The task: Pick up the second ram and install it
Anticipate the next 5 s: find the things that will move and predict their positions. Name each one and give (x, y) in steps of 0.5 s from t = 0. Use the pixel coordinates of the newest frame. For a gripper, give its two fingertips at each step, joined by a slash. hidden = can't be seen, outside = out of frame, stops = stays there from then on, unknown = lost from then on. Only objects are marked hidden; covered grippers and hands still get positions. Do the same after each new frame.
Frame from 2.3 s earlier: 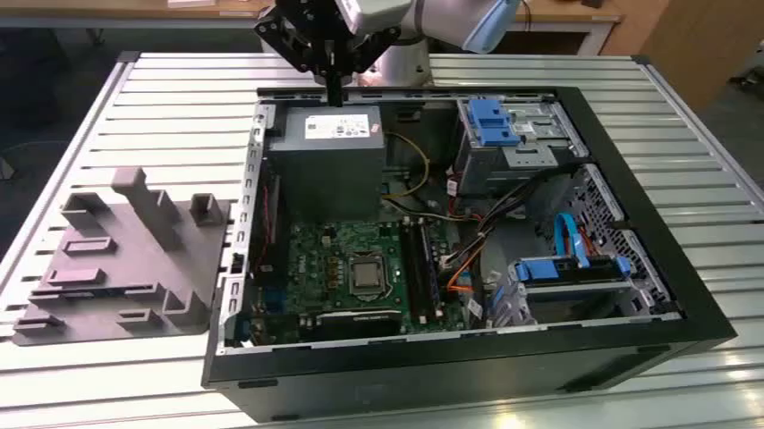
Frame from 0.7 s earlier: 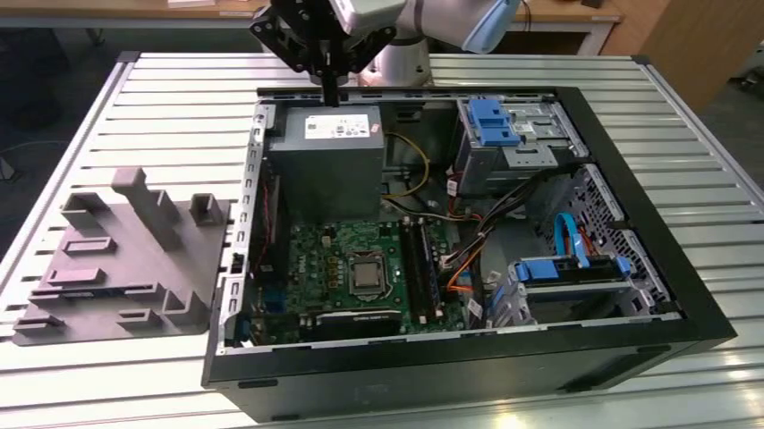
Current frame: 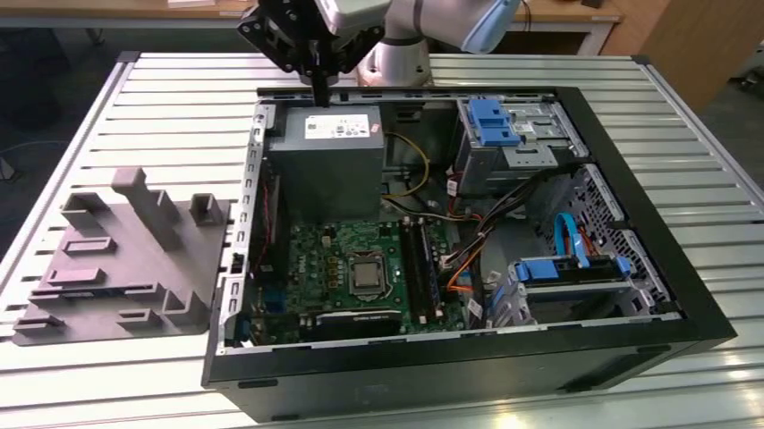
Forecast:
gripper: (332, 115)/(332, 115) (323, 115)/(323, 115) (313, 115)/(312, 115) (301, 116)/(301, 116) (289, 116)/(288, 116) (275, 116)/(275, 116) (262, 117)/(261, 117) (248, 117)/(248, 117) (235, 118)/(234, 118) (220, 118)/(220, 118) (206, 119)/(205, 119)

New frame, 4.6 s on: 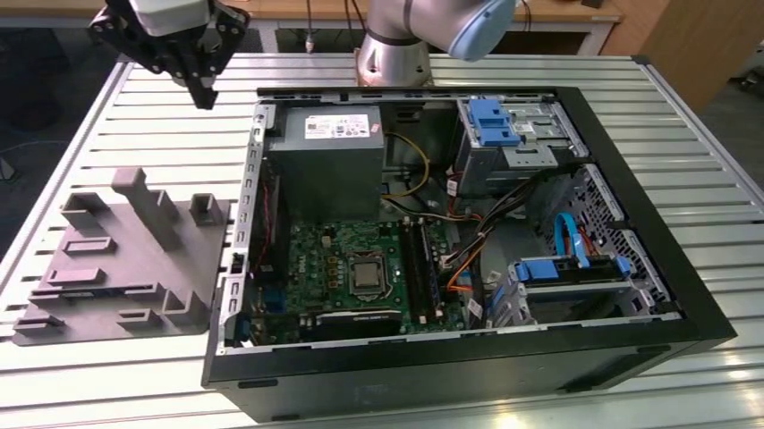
gripper: (218, 118)/(217, 118) (203, 119)/(202, 119) (190, 119)/(189, 119) (178, 120)/(177, 120) (168, 123)/(167, 123) (160, 128)/(159, 128) (149, 134)/(148, 134) (136, 139)/(136, 139) (124, 145)/(123, 145) (113, 150)/(112, 150) (103, 156)/(102, 156)

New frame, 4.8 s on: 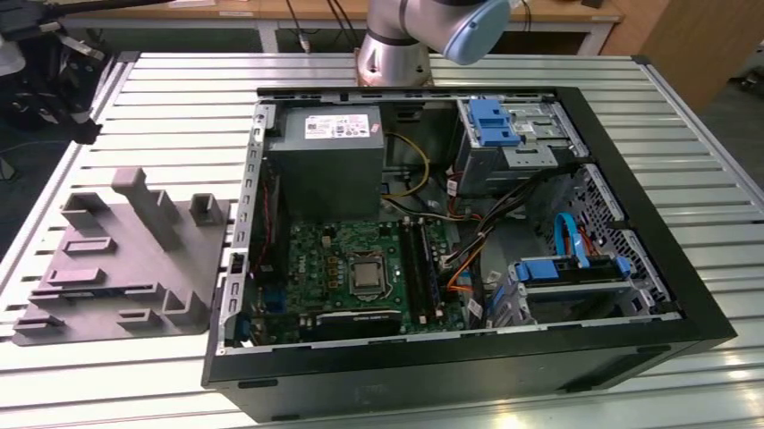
gripper: (107, 153)/(106, 153) (98, 159)/(97, 159) (90, 165)/(90, 165) (84, 173)/(84, 173) (80, 185)/(80, 185) (78, 198)/(78, 198) (78, 209)/(78, 209) (80, 217)/(80, 217) (83, 224)/(83, 224) (87, 232)/(86, 232) (90, 238)/(89, 238)

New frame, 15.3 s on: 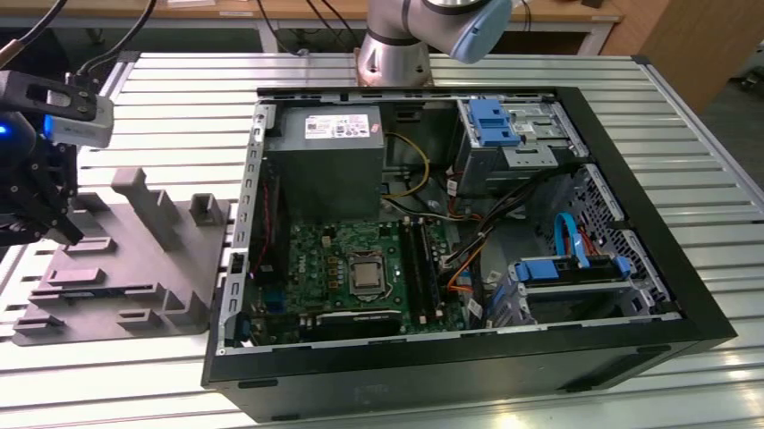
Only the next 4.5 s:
gripper: (88, 252)/(88, 252) (88, 253)/(88, 253) (88, 253)/(88, 253) (89, 253)/(89, 254) (93, 255)/(93, 256) (91, 258)/(91, 258) (92, 260)/(92, 261) (91, 265)/(90, 266) (90, 271)/(89, 272) (91, 276)/(91, 276)

